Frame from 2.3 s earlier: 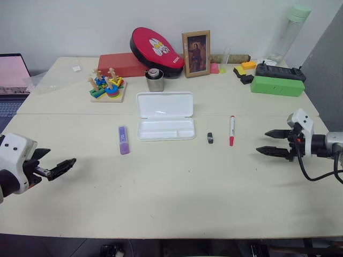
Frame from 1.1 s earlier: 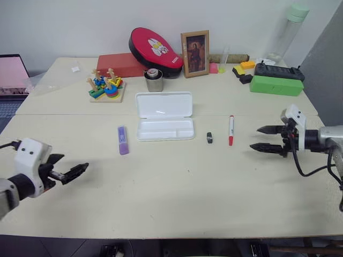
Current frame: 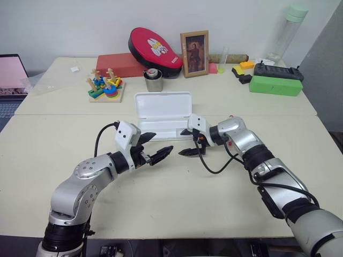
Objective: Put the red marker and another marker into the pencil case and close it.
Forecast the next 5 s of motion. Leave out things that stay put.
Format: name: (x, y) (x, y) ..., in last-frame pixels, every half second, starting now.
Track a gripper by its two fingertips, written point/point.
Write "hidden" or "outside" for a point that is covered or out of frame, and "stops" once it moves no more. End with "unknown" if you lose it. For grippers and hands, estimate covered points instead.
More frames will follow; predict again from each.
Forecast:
white plastic pencil case: (165, 116) (165, 121) (166, 133) (167, 146) (168, 150) (169, 149) (169, 149) (169, 149) (167, 150) (166, 150) (170, 149)
red and white marker: (232, 131) (232, 131) (232, 131) (232, 131) (232, 131) (232, 131) (232, 131) (238, 127) (231, 115) (212, 117) (172, 154)
left gripper: (156, 134)/(173, 147) (153, 138)/(169, 150) (147, 144)/(164, 157) (142, 151)/(159, 165) (140, 153)/(158, 168) (154, 148)/(170, 164) (190, 134)/(204, 153) (206, 122)/(221, 143) (185, 132)/(202, 150) (159, 145)/(178, 161) (130, 159)/(151, 173)
right gripper: (180, 134)/(178, 153) (180, 142)/(179, 151) (183, 155)/(182, 162) (185, 168)/(185, 173) (185, 170)/(185, 180) (198, 150)/(195, 165) (231, 121)/(220, 136) (237, 125)/(227, 131) (231, 113)/(224, 118) (212, 114)/(209, 119) (171, 151)/(171, 157)

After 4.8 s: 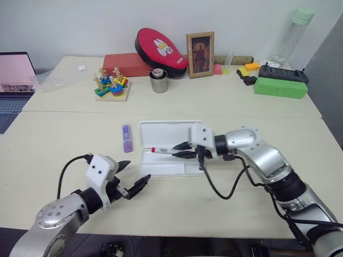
purple highlighter: (127, 139) (125, 139) (125, 139) (125, 139) (124, 138) (124, 137) (123, 135) (121, 134) (144, 126) (161, 162) (156, 170)
left gripper: (131, 161)/(151, 175) (130, 155)/(151, 170) (124, 148)/(146, 161) (107, 146)/(130, 146) (109, 150)/(132, 148) (114, 143)/(136, 142) (115, 142)/(126, 141) (113, 142)/(125, 140) (133, 130)/(141, 136) (150, 158)/(152, 170) (146, 165)/(147, 176)
right gripper: (173, 148)/(172, 155) (170, 152)/(170, 160) (169, 145)/(169, 161) (171, 126)/(168, 152) (173, 118)/(168, 144) (174, 115)/(168, 141) (174, 115)/(168, 140) (175, 112)/(169, 139) (202, 107)/(197, 133) (211, 127)/(207, 155) (210, 138)/(205, 165)

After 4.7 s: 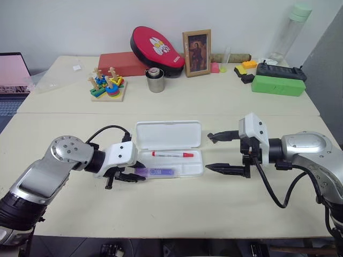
small black eraser: (212, 138) (212, 138) (212, 138) (212, 138) (212, 138) (212, 138) (220, 136) (208, 151) (194, 165) (193, 166) (191, 167)
left gripper: (145, 167)/(146, 179) (147, 163)/(147, 175) (150, 163)/(151, 174) (155, 156)/(155, 177) (174, 130)/(183, 152) (179, 123)/(192, 146) (180, 123)/(192, 146) (173, 134)/(181, 159) (166, 145)/(171, 171) (167, 142)/(174, 167) (144, 119)/(161, 137)
right gripper: (210, 138)/(205, 166) (210, 138)/(205, 165) (209, 136)/(204, 164) (209, 136)/(205, 163) (214, 134)/(205, 149) (214, 133)/(208, 142) (222, 132)/(217, 139) (209, 147)/(206, 153) (194, 161)/(191, 168) (192, 152)/(190, 172) (184, 99)/(175, 116)

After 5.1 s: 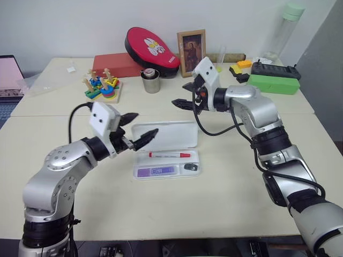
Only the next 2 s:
white plastic pencil case: (166, 150) (166, 150) (167, 160) (167, 164) (167, 164)
left gripper: (138, 114)/(158, 130) (129, 118)/(151, 130) (128, 130)/(147, 147) (127, 149)/(143, 167) (108, 135)/(129, 148)
right gripper: (182, 87)/(172, 102) (181, 108)/(176, 112) (177, 137)/(175, 141) (184, 156)/(183, 160) (192, 138)/(191, 145)

